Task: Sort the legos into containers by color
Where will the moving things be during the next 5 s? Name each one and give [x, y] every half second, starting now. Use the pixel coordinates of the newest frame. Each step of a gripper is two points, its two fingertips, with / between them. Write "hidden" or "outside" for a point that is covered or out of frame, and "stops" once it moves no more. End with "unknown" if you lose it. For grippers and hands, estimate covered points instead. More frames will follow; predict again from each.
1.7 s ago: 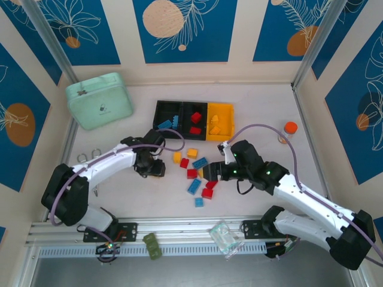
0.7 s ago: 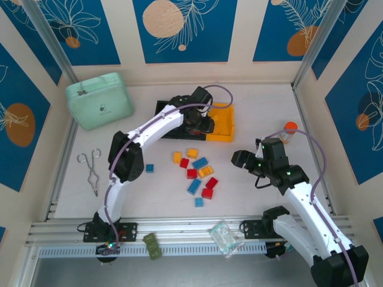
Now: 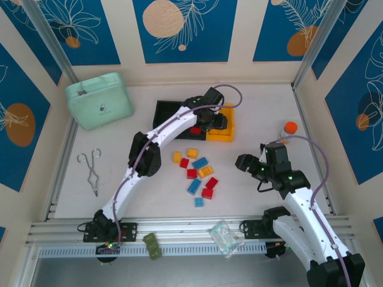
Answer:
red lego brick: [207, 194] [207, 194] [207, 194] [207, 194] [208, 194] [209, 194] [215, 198] [219, 201] [218, 201] [217, 191] [209, 160]
robot's left gripper: [217, 127]/[224, 127] [219, 129]/[229, 129] [221, 127]/[232, 127] [196, 145]/[208, 146] [167, 178]/[179, 178] [167, 180]/[179, 180] [168, 180]/[180, 180] [170, 181]/[181, 180] [170, 182]/[182, 181] [172, 180]/[183, 179] [168, 171]/[179, 169]
robot's right gripper: [239, 162]/[253, 169] [241, 164]/[254, 171] [240, 164]/[253, 171] [226, 171]/[240, 176] [213, 187]/[229, 190] [204, 188]/[219, 191] [215, 189]/[222, 190] [214, 190]/[228, 191] [215, 200]/[226, 199] [215, 193]/[221, 192] [206, 153]/[212, 153]

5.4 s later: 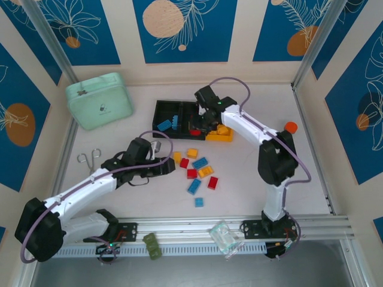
red lego brick: [195, 126] [187, 124] [188, 126] stops
small blue lego brick: hidden hidden hidden hidden hidden [150, 168] [150, 167] hidden [165, 115] stops
robot's left gripper: [163, 168]/[174, 166] [159, 170]/[171, 167] [159, 170]/[170, 167] [153, 169]/[165, 166] [141, 167]/[156, 165] [144, 167]/[155, 167] [147, 165]/[152, 165] [157, 138]/[162, 137] [163, 114]/[168, 114] [165, 112]/[170, 112] [163, 114]/[172, 114]
robot's right gripper: [194, 128]/[199, 129] [186, 122]/[191, 123] [184, 123]/[193, 124] [192, 132]/[202, 133] [198, 168]/[209, 166] [202, 175]/[213, 173] [202, 175]/[213, 173] [203, 167]/[214, 166] [203, 160]/[214, 160] [203, 154]/[215, 155] [204, 152]/[215, 153]

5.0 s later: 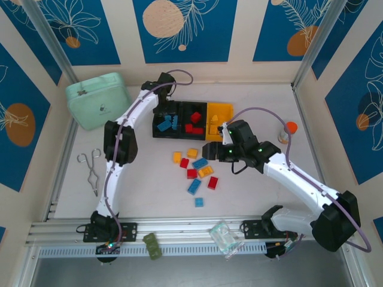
red lego brick: [212, 183] [212, 183] [212, 183] [213, 183] [216, 185] [216, 176] [202, 141] [192, 124] [189, 119] stops
robot's left gripper: [163, 114]/[172, 114] [164, 122]/[174, 121] [163, 153]/[173, 152] [164, 173]/[174, 171] [165, 174]/[175, 173] [169, 175]/[179, 173] [170, 169]/[180, 166] [165, 160]/[175, 156] [165, 162]/[175, 158] [164, 163]/[174, 160] [162, 169]/[173, 166]
robot's right gripper: [204, 152]/[215, 153] [210, 155]/[222, 157] [212, 164]/[224, 166] [211, 181]/[224, 183] [213, 185]/[222, 187] [217, 178]/[222, 179] [202, 140]/[207, 141] [190, 122]/[194, 123] [187, 119]/[193, 120] [187, 119]/[195, 121] [197, 131]/[207, 132]

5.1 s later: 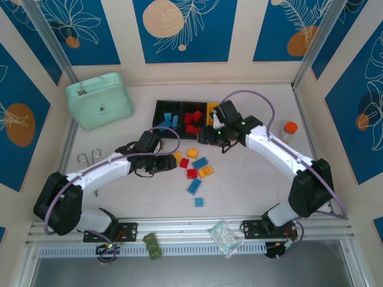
yellow lego brick: [177, 157] hidden [177, 157] [174, 157] [188, 143] [206, 131] [220, 123] hidden [223, 121] stops
robot's left gripper: [163, 168]/[174, 166] [169, 159]/[181, 158] [172, 156]/[182, 157] [173, 157]/[178, 157] [184, 142]/[190, 143] [207, 130]/[212, 131] [220, 123]/[225, 124] [220, 120]/[226, 120] [218, 118]/[228, 119] [202, 126]/[214, 128] [169, 160]/[182, 161]
robot's right gripper: [201, 139]/[211, 141] [214, 172]/[224, 173] [215, 180]/[225, 182] [214, 180]/[224, 182] [221, 173]/[232, 175] [239, 160]/[249, 166] [241, 160]/[250, 165] [241, 164]/[250, 170] [240, 163]/[249, 170] [227, 170]/[238, 174] [208, 175]/[223, 178]

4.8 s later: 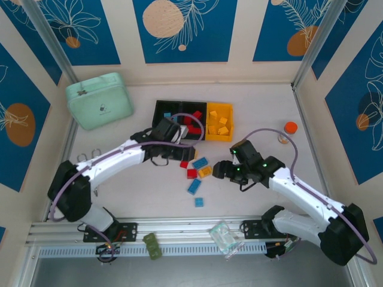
long blue lego brick: [194, 187] [194, 187] [193, 187] [190, 186] [187, 174] [178, 145] [167, 125] [162, 121] stops
robot's left gripper: [180, 153]/[192, 154] [153, 171]/[166, 169] [149, 177]/[161, 174] [148, 177]/[161, 175] [148, 174]/[159, 170] [143, 170]/[153, 165] [142, 172]/[153, 165] [143, 175]/[153, 169] [143, 176]/[152, 170] [144, 177]/[154, 171] [157, 178]/[167, 175]
robot's right gripper: [216, 173]/[230, 177] [198, 181]/[213, 182] [186, 186]/[200, 187] [187, 186]/[193, 186] [184, 178]/[190, 177] [176, 143]/[181, 143] [162, 122]/[167, 123] [160, 121]/[164, 122] [157, 114]/[164, 116] [163, 127]/[172, 127] [198, 161]/[208, 161]

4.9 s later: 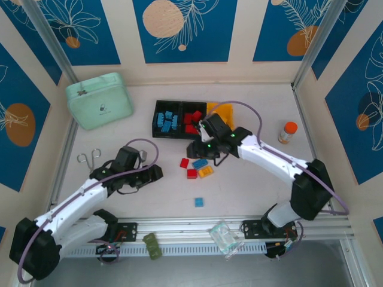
red lego brick: [192, 173] [192, 173] [192, 173] hidden hidden hidden [194, 120] stops
robot's left gripper: [152, 179]/[162, 175] [175, 175]/[187, 174] [185, 171]/[200, 172] [186, 174]/[194, 175] [182, 166]/[190, 167] [185, 137]/[192, 138] [190, 123]/[197, 124] [192, 121]/[200, 121] [191, 121]/[202, 121] [181, 131]/[192, 131] [164, 163]/[175, 162]
robot's right gripper: [190, 154]/[199, 154] [217, 174]/[228, 176] [226, 178]/[236, 182] [227, 179]/[237, 183] [222, 178]/[232, 181] [218, 168]/[227, 171] [219, 167]/[228, 171] [220, 167]/[230, 171] [220, 168]/[230, 171] [219, 170]/[229, 174] [211, 176]/[225, 179]

